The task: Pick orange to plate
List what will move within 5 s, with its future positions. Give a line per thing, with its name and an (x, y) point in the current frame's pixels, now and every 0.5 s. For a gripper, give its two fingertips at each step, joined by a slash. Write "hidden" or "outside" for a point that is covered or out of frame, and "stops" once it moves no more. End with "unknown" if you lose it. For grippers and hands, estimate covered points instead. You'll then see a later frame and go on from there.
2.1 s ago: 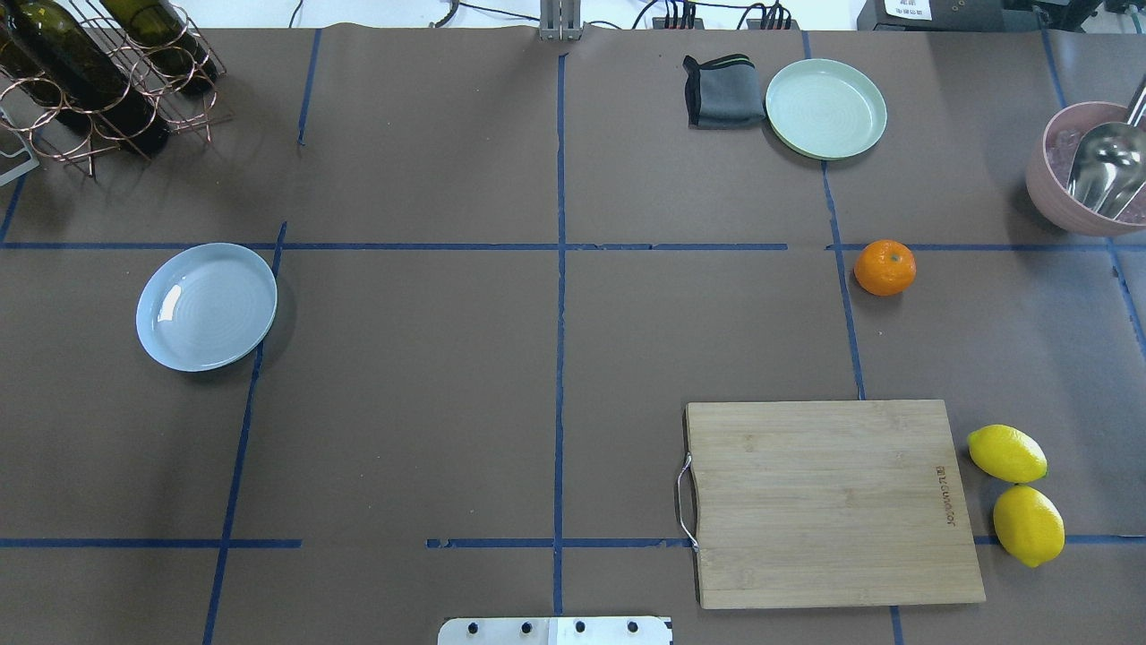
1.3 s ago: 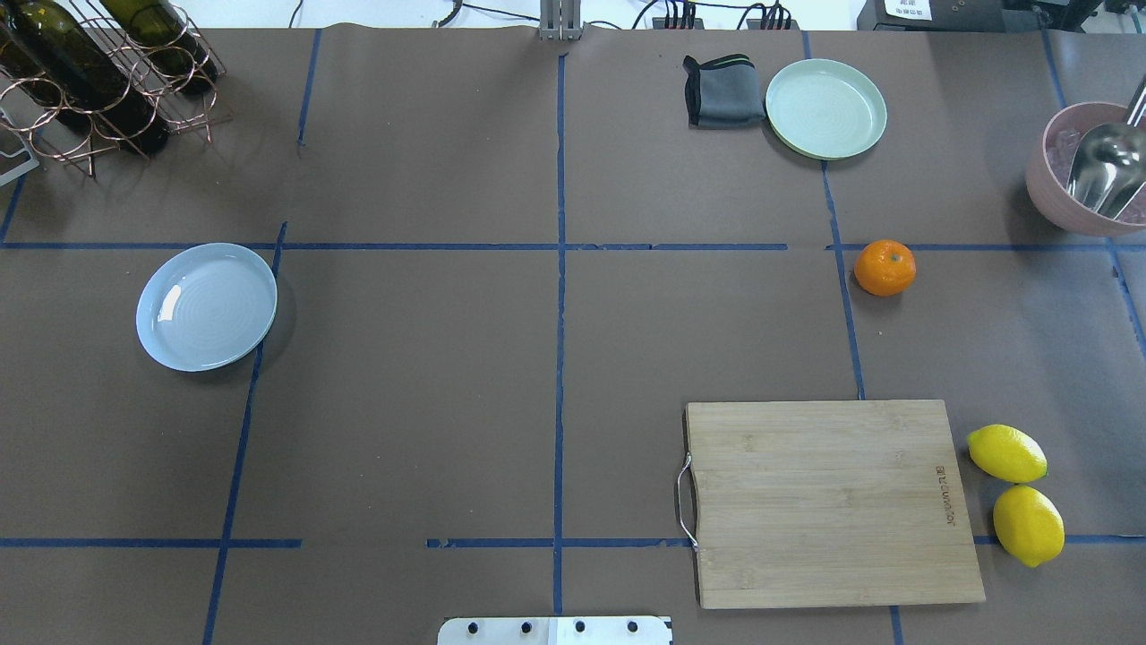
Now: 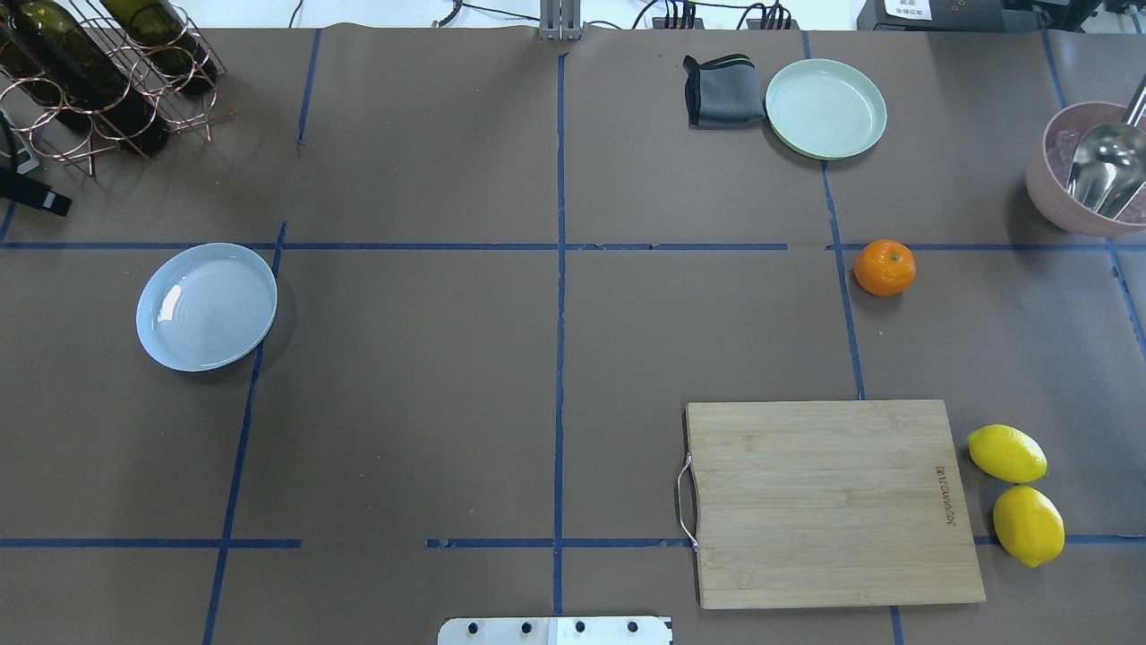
light blue plate: (208, 306) (208, 306) (208, 306) (208, 306) (208, 306) (208, 306) (210, 308) (201, 296) (219, 217) (387, 163) (539, 217)
robot's left gripper: (35, 206)/(95, 224) (84, 249)/(144, 261) (111, 269)/(166, 277) (128, 278)/(173, 285) (138, 288)/(183, 296) (143, 293)/(184, 300) (159, 295)/(171, 297) (150, 297)/(152, 298) (152, 186)/(154, 186) (338, 143)/(340, 142) (493, 248)/(495, 247)
robot's right gripper: outside outside outside outside outside outside outside outside outside (1054, 144)/(1128, 150) (956, 166)/(1029, 174)

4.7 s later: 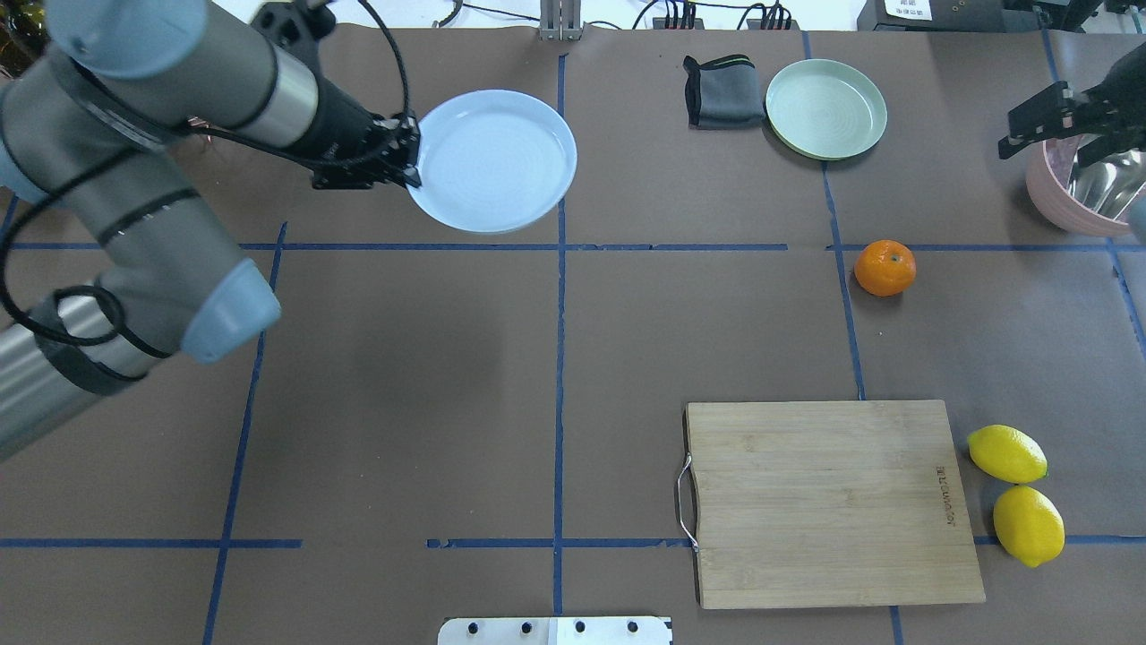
light blue plate: (491, 161) (565, 248) (562, 269) (557, 282) stops
orange: (885, 267) (885, 267) (885, 267) (885, 267) (885, 267) (885, 267) (885, 267) (870, 256) (850, 243) (831, 229) (758, 221)
robot's left gripper: (412, 180)/(414, 179) (506, 271)/(508, 270) (498, 282)/(500, 282) (453, 252)/(491, 243) (408, 197)/(472, 185) (407, 192)/(471, 180) (407, 192)/(471, 180) (406, 192)/(470, 179) (404, 191)/(468, 179) (379, 167)/(445, 161) (288, 128)/(356, 139)
robot's right gripper: (1004, 152)/(1078, 159) (942, 175)/(1014, 181) (929, 178)/(1000, 184) (910, 201)/(978, 204) (860, 230)/(926, 235) (858, 247)/(923, 251) (854, 255)/(918, 258) (854, 259)/(918, 262) (852, 256)/(904, 259) (819, 227)/(869, 233) (726, 201)/(776, 212)

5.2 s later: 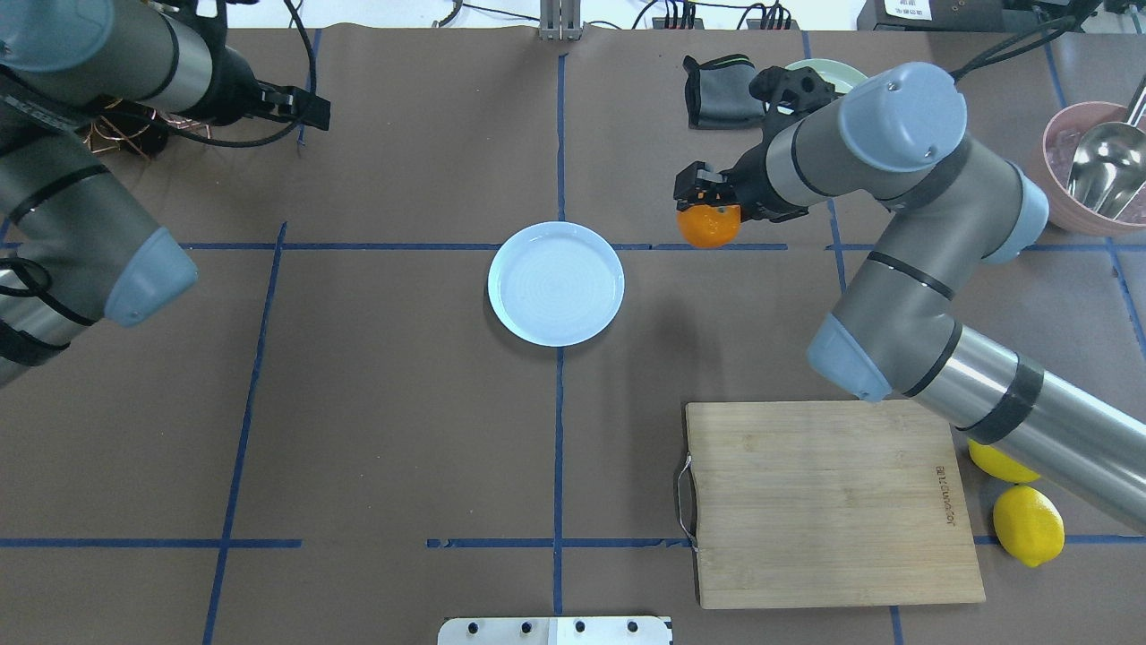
orange: (709, 219) (614, 236) (577, 248) (546, 257) (543, 249) stops
robot's left gripper: (248, 102)/(318, 114) (204, 57)/(276, 70) (191, 62)/(261, 76) (182, 84)/(250, 98) (153, 95)/(221, 108) (19, 75)/(93, 99) outside outside outside outside outside
robot's right gripper: (673, 207)/(723, 218) (559, 224)/(611, 232) (526, 250)/(577, 257) (525, 229)/(588, 238) (577, 176)/(649, 189) (824, 126)/(912, 122) (1065, 146)/outside outside outside outside outside

